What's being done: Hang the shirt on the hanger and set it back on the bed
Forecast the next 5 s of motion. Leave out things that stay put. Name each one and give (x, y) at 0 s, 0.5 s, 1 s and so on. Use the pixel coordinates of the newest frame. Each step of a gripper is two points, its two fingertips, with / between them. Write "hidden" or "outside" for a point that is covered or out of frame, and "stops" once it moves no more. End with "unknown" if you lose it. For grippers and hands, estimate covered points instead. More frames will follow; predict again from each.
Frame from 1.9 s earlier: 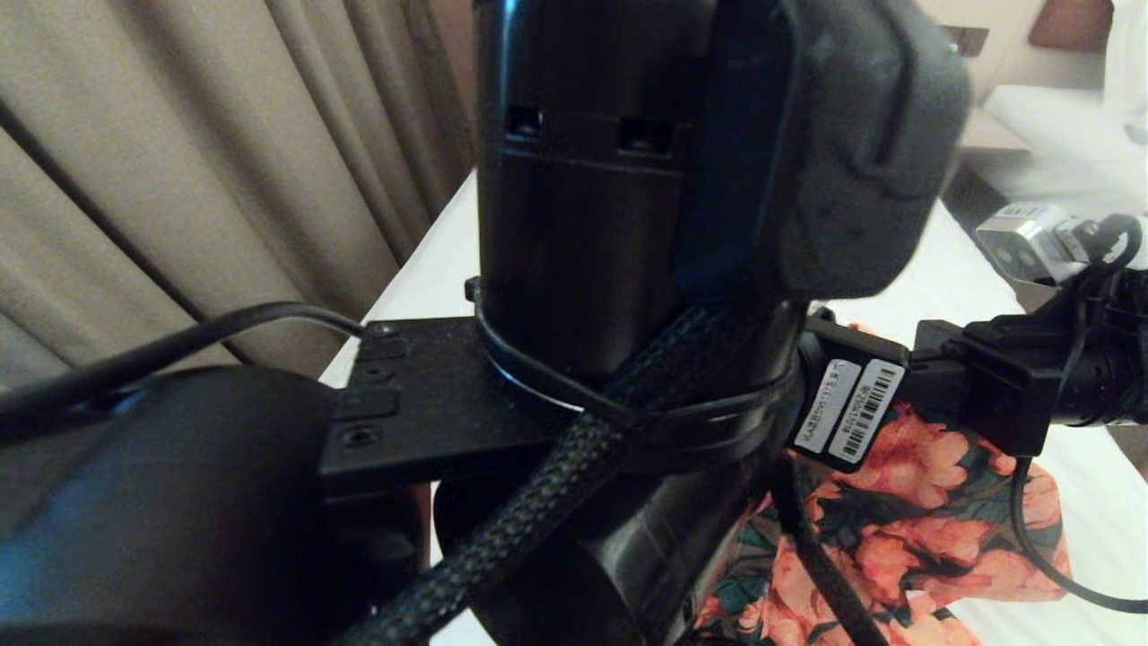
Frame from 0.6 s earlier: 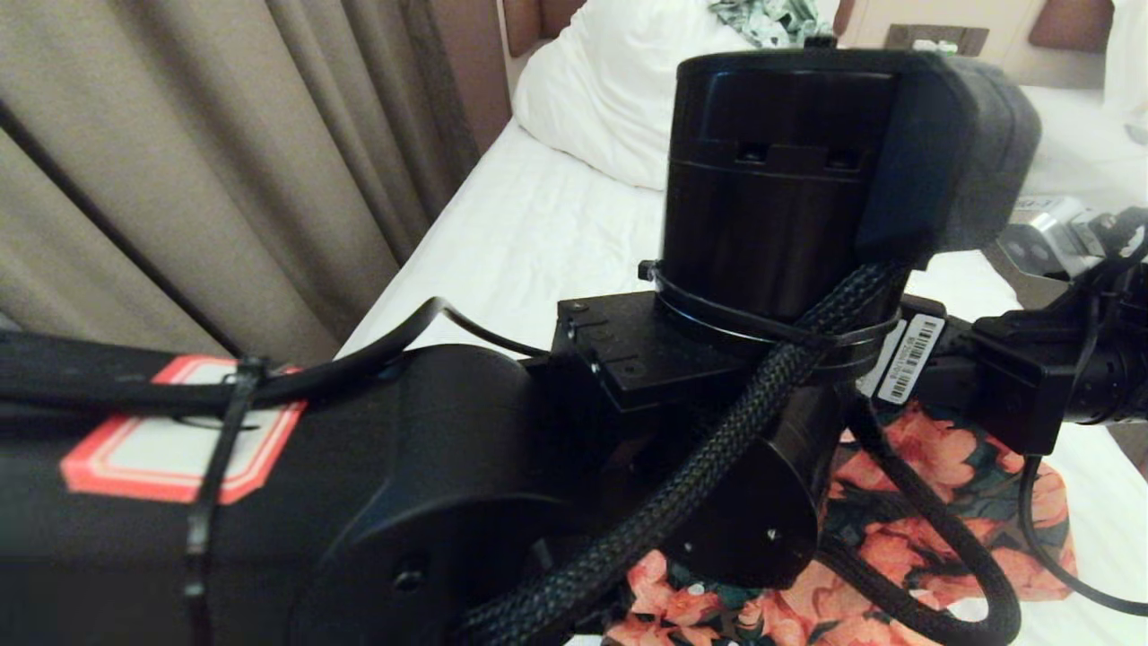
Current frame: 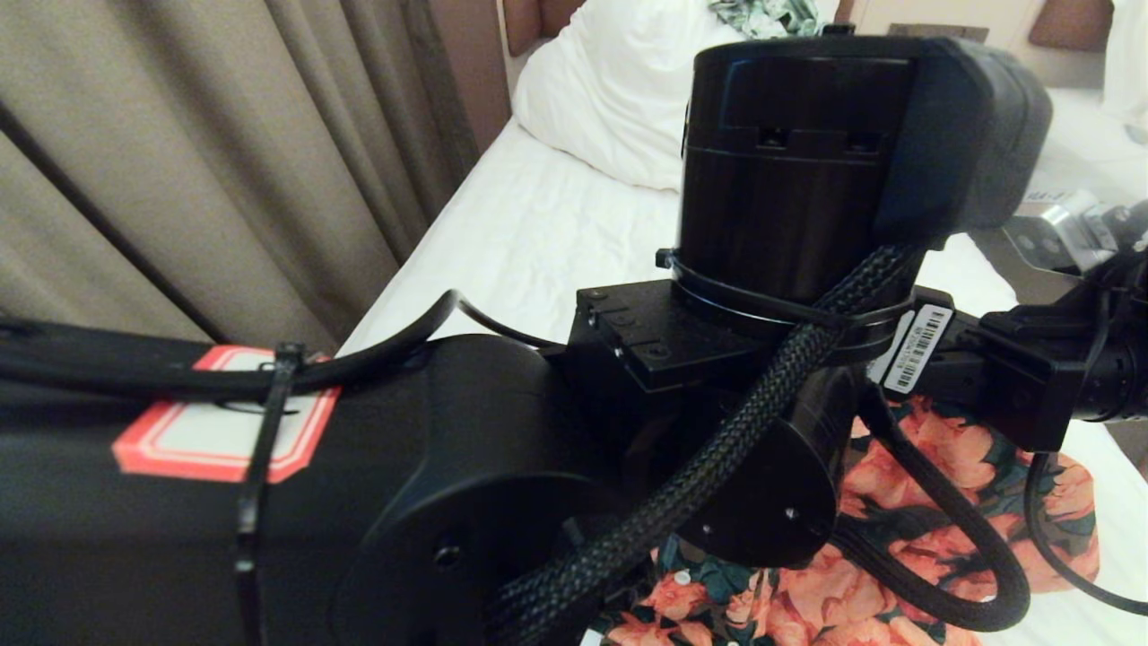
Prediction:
orange floral shirt: (834, 542) (859, 547) (829, 547) (778, 528) (752, 509) (725, 480) (706, 469) (687, 457) (670, 441) (660, 413) (660, 413)
thin cream clothes hanger: hidden hidden (825, 431) (766, 387) (737, 348) (708, 307) (693, 287) (678, 266) (665, 243) (655, 215) (655, 217)
robot's left gripper: (824, 267)/(831, 269) (824, 257)/(831, 259) (795, 243)/(801, 245) (751, 237)/(757, 238) (730, 207)/(735, 209) (699, 188)/(704, 189) (693, 175)/(698, 176) (673, 149)/(678, 150) (659, 118)/(665, 119) (649, 81)/(655, 82) (652, 86)/(658, 87)
robot's right gripper: (833, 371)/(830, 367) (893, 359)/(866, 330) (882, 370)/(847, 328) (950, 361)/(893, 306) (970, 315)/(939, 285) (1014, 236)/(1013, 236) (1019, 215)/(1018, 215) stops

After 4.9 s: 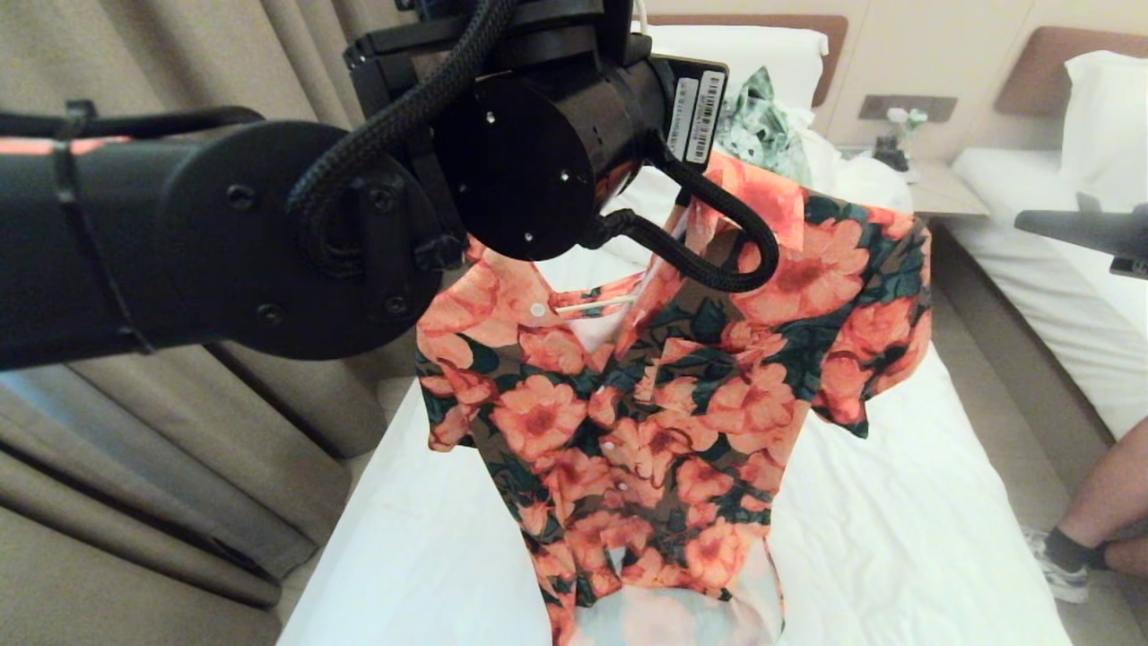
orange floral shirt: (660, 413) (660, 413) (658, 408) (657, 403) (661, 389) (665, 376) (667, 368) (666, 368) (664, 366) (666, 363) (684, 362)
thin cream clothes hanger: (655, 217) (656, 219) (653, 210) (650, 200) (654, 190) (658, 179) (660, 172) (658, 172) (656, 168) (653, 163) (656, 158)
robot's left gripper: (652, 84)/(658, 85) (652, 84)/(658, 86) (647, 82)/(653, 83) (646, 58)/(652, 60) (651, 45)/(657, 46) (645, 27)/(652, 28) (639, 24)/(646, 25) (640, 26)/(646, 27) (639, 19)/(645, 20) (633, 10)/(640, 10) (634, 8)/(641, 9)
robot's right gripper: (1013, 218)/(1012, 218) (1006, 241)/(987, 242) (1040, 257)/(989, 246) (1087, 214)/(1030, 186) (1067, 225)/(1035, 212) (1115, 183)/(1105, 219) (1071, 353)/(1111, 311) (994, 331)/(1019, 246) (922, 317)/(940, 234) (906, 290)/(914, 254) (953, 296)/(953, 295)

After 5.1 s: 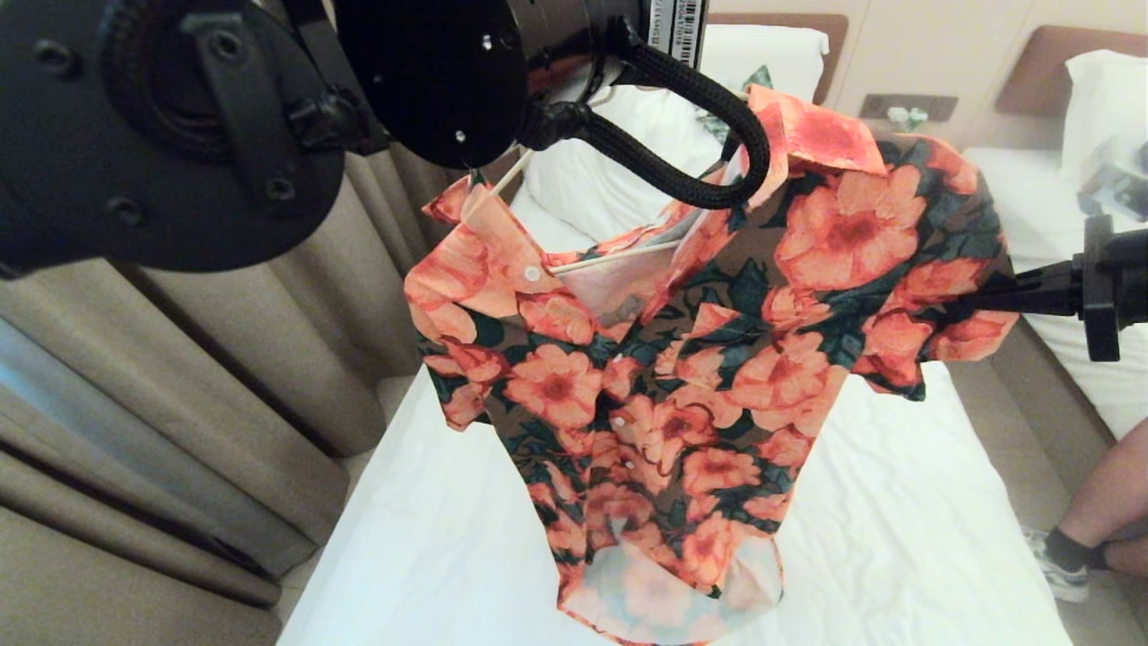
orange floral shirt: (687, 362) (707, 362) (715, 364) (717, 369) (717, 384) (716, 398) (697, 392) (677, 382) (678, 368) (693, 335) (708, 302)
thin cream clothes hanger: (657, 158) (670, 155) (682, 154) (697, 160) (709, 193) (719, 225) (694, 218) (664, 200) (660, 182) (668, 137) (676, 93)
robot's left gripper: (635, 7)/(642, 8) (641, 8)/(648, 8) (645, 6)/(652, 7) (668, 13)/(675, 14) (691, 53)/(697, 54) (696, 86)/(702, 87) (675, 75)/(681, 76) (644, 67)/(650, 68) (639, 48)/(645, 49) outside outside
robot's right gripper: (960, 299)/(961, 298) (1001, 331)/(1001, 329) (1014, 355)/(1014, 354) (1013, 353)/(1018, 339) (1024, 354)/(1042, 300) (1080, 224)/(1098, 197) (1109, 135)/(1110, 135) (1111, 100)/(1112, 100) (1133, 80)/(1133, 80) (1129, 95)/(1130, 95) outside

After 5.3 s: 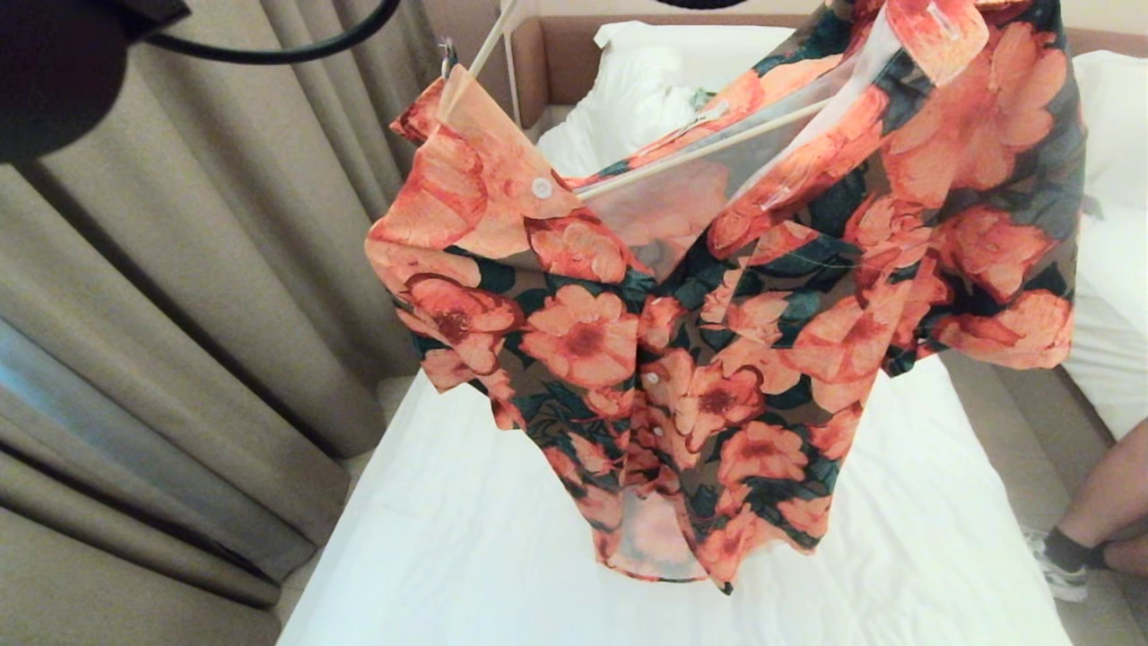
orange floral shirt: (717, 280) (717, 289) (717, 299) (721, 311) (727, 323) (723, 316) (716, 313) (707, 321) (688, 331) (669, 340) (671, 372)
thin cream clothes hanger: (682, 63) (688, 80) (695, 96) (706, 120) (717, 140) (708, 125) (700, 122) (698, 139) (695, 145) (691, 152) (697, 190)
robot's left gripper: outside outside outside outside outside outside outside (628, 13)/(635, 14) (571, 24)/(578, 24) (576, 29)/(582, 29) (628, 72)/(634, 72)
robot's right gripper: outside outside (1065, 100)/(1066, 101) (939, 143)/(980, 168) (910, 141)/(978, 186) (859, 125)/(935, 169) (877, 160)/(879, 161) (933, 143)/(935, 144) (989, 208)/(991, 208) (964, 288)/(966, 288) (918, 331)/(921, 331)

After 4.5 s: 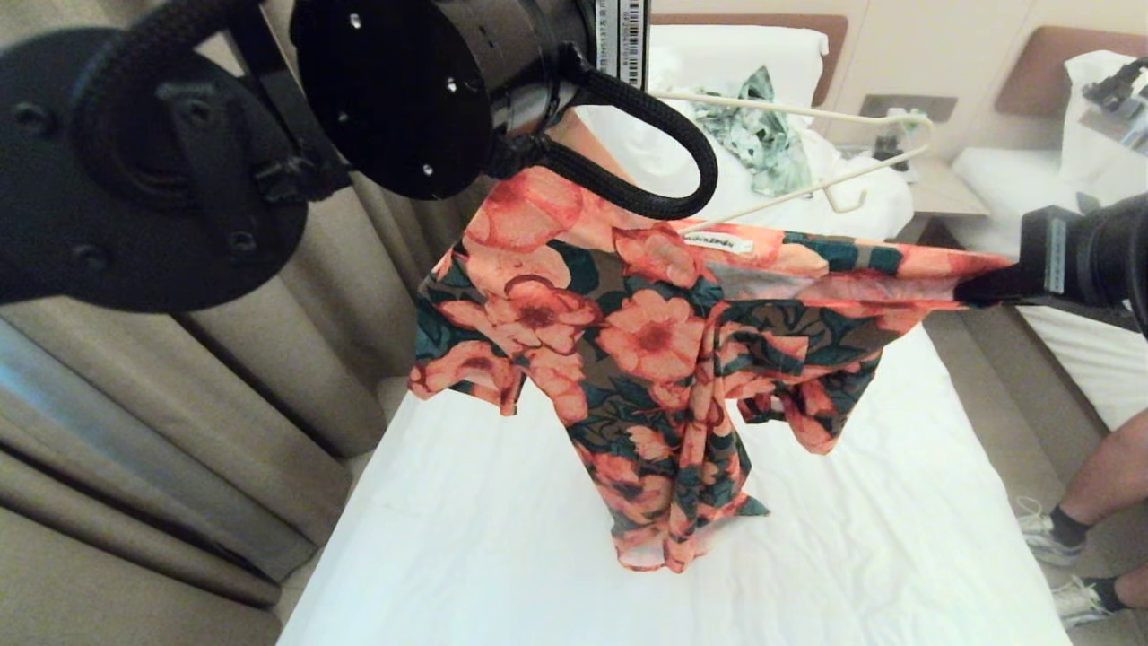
orange floral shirt: (667, 341) (671, 375) (622, 444) (580, 493) stops
thin cream clothes hanger: (691, 153) (697, 193) (695, 224) (679, 290) (653, 401) (634, 465) (615, 495) (608, 503) stops
robot's left gripper: (579, 31)/(585, 31) (631, 76)/(637, 76) (647, 107)/(653, 108) (659, 138)/(664, 138) (637, 301)/(641, 302) (622, 400)/(626, 401) (616, 429)/(619, 430) (596, 435)/(624, 446) (570, 453)/(573, 454) (445, 351)/(447, 351) (100, 212)/(103, 212)
robot's right gripper: (961, 294)/(963, 294) (916, 335)/(918, 335) (880, 369)/(920, 375) (902, 387)/(952, 393) (1013, 345)/(1014, 345) (1024, 242)/(1025, 242) (1054, 218)/(1055, 218) (1062, 214)/(1063, 214) (1053, 226)/(1055, 227) (1062, 338)/(1063, 338) outside

